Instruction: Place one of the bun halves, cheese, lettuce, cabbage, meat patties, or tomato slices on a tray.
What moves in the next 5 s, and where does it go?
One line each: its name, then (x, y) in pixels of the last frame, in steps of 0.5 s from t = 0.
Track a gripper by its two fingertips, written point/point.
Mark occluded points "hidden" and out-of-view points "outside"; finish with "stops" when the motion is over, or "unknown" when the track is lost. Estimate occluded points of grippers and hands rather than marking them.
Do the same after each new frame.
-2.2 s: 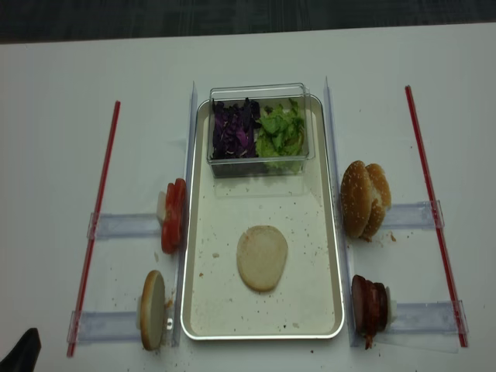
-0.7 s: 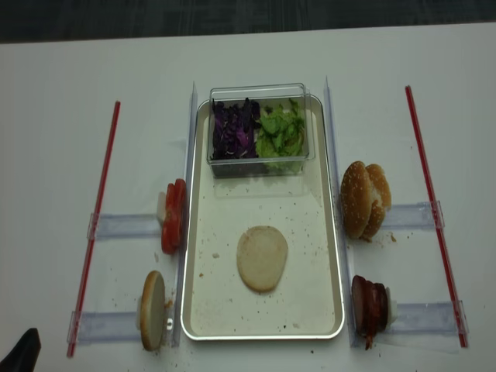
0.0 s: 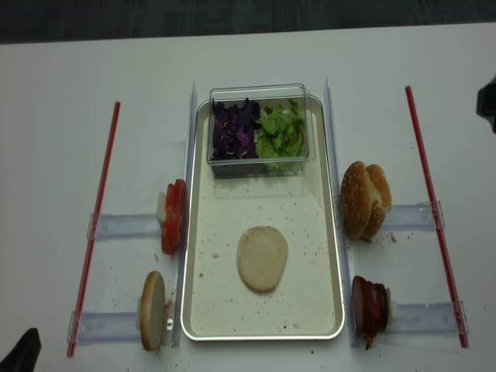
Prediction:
right gripper: outside (434, 71)/(491, 72) (415, 102)/(468, 102) (393, 109)/(442, 106) (371, 117)/(416, 110) (336, 130)/(379, 119) (298, 143)/(339, 129) (288, 134)/(324, 120) (281, 132)/(313, 117) (274, 134)/(304, 120) (267, 137)/(296, 123)

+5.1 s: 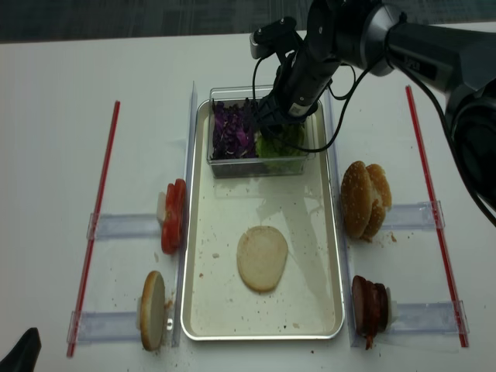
green lettuce leaf: (274, 126) (274, 128) (274, 129) (274, 129) (273, 122) (273, 113) (272, 108) (271, 105) (261, 113) (267, 135) (276, 183)
right gripper: (265, 137)/(294, 124) (267, 139)/(291, 128) (270, 138)/(286, 129) (272, 136)/(281, 131) (272, 126)/(279, 122) (273, 115)/(279, 111) (271, 111)/(277, 108) (269, 110)/(275, 106) (255, 119)/(261, 115) (260, 140)/(266, 136) (270, 185)/(276, 181)

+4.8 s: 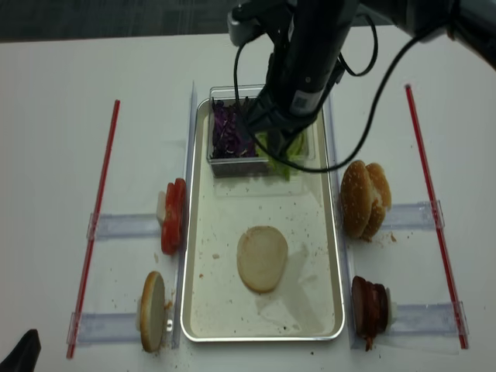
green lettuce leaf: (279, 155) (270, 240) (266, 247) (261, 254) (262, 258) (263, 259) (262, 262) (261, 267) (258, 265) stops
right gripper: (274, 157)/(280, 153) (263, 241)/(269, 237) (258, 248)/(264, 244) (253, 256)/(259, 252) (256, 256)/(262, 252) (257, 257)/(263, 253) (254, 261)/(264, 252) (248, 261)/(276, 232) (242, 261)/(279, 213) (245, 241)/(287, 179) (257, 211)/(301, 148)

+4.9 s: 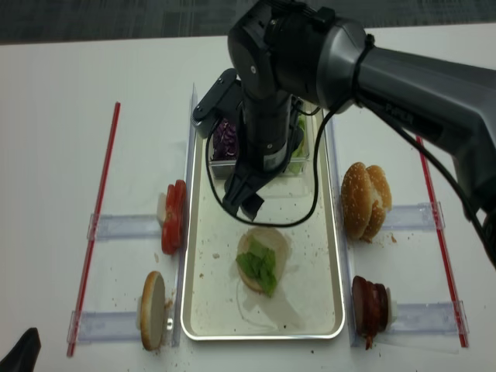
right gripper: (250, 219)/(295, 150) (294, 168)/(333, 137) (347, 132)/(389, 113) (377, 120)/(420, 107) (402, 112)/(447, 104) (413, 105)/(460, 98) (427, 127)/(478, 120) (450, 191)/(493, 188) outside outside outside

